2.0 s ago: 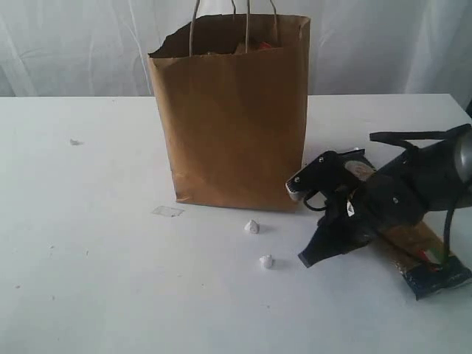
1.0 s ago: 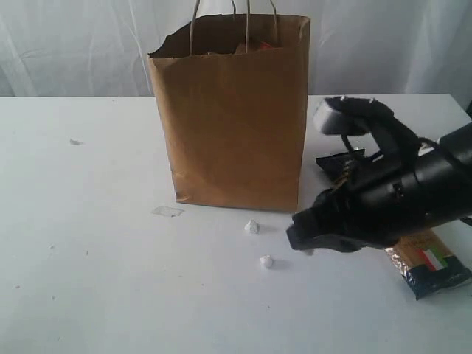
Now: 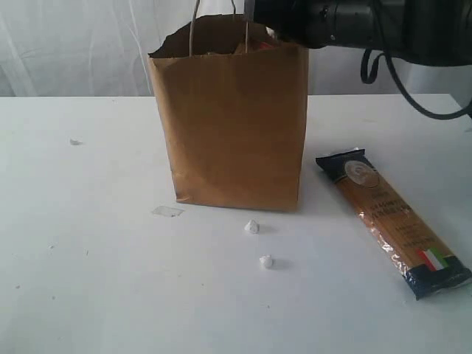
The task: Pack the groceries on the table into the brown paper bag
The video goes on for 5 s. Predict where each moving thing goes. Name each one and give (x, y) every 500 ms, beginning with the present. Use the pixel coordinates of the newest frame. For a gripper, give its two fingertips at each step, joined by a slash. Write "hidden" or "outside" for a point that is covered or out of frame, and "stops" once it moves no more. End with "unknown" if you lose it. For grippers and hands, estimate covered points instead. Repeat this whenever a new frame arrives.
robot's right gripper: (260, 17)/(271, 18) outside (307, 148)/(307, 148) (303, 175)/(303, 175) (243, 207)/(243, 207) (236, 236)/(256, 225) (226, 217)/(249, 208) (239, 217)/(261, 209) (241, 218)/(264, 213) (241, 219)/(264, 213) (242, 231)/(264, 226)

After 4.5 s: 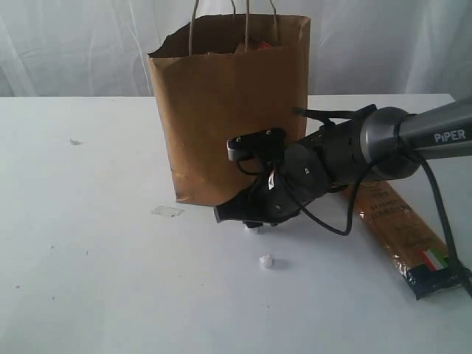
robot's right gripper: (241, 219)/(264, 213) (242, 231)/(264, 226) (223, 248)/(232, 242) outside outside (272, 22)/(280, 22) (267, 27)/(284, 27) (264, 43)/(284, 44) (312, 3)/(312, 3) (345, 207)/(345, 207) (287, 244)/(315, 218)

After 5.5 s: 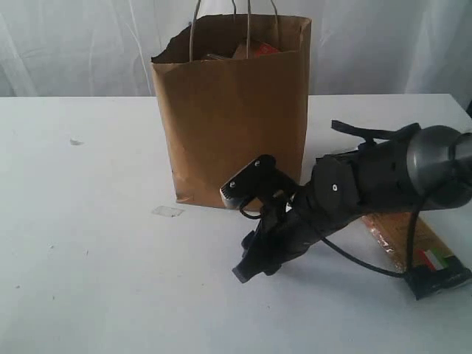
robot's right gripper: (246, 262)/(270, 239) (255, 268)/(267, 257) (243, 232)/(249, 227) (262, 248)/(267, 241) (233, 20)/(240, 16) outside outside (264, 1)/outside outside (280, 98)/(298, 85) (385, 152)/(401, 136)

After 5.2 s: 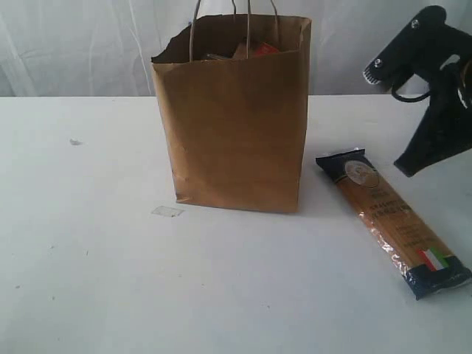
spaghetti packet with dark blue ends: (392, 221) (392, 221) (392, 221) (392, 221) (392, 221) (392, 221) (392, 221) (394, 206) (408, 143) (404, 107) hidden
robot's right gripper: (444, 130)/(445, 129) (420, 217)/(423, 216) (388, 240)/(447, 207) (368, 216)/(429, 190) (346, 191)/(399, 167) (344, 193)/(396, 175) (333, 204)/(383, 189) (353, 202)/(372, 197) (395, 113)/(419, 109) (410, 74)/(436, 75) outside

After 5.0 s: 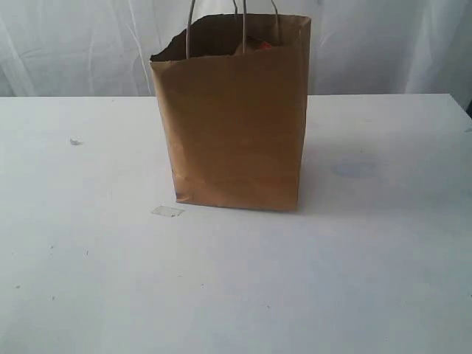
spaghetti packet with dark blue ends: hidden (251, 6) hidden (234, 13) hidden hidden (258, 1) (243, 11) (225, 15) (221, 16) (218, 16)

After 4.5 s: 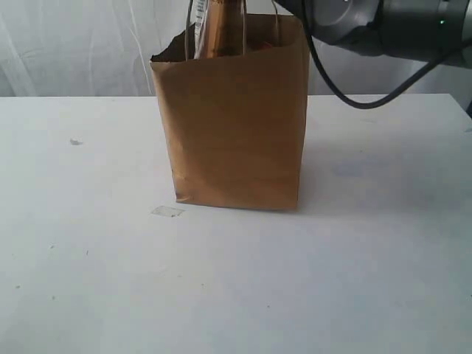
spaghetti packet with dark blue ends: (221, 16) (218, 16) (215, 16) (211, 18) (201, 21) (198, 29) (201, 31) (204, 31) (208, 30) (218, 32) (222, 36)
robot's right gripper: outside outside outside outside outside outside outside outside outside (236, 5)/(250, 1) (243, 14)/(259, 9)

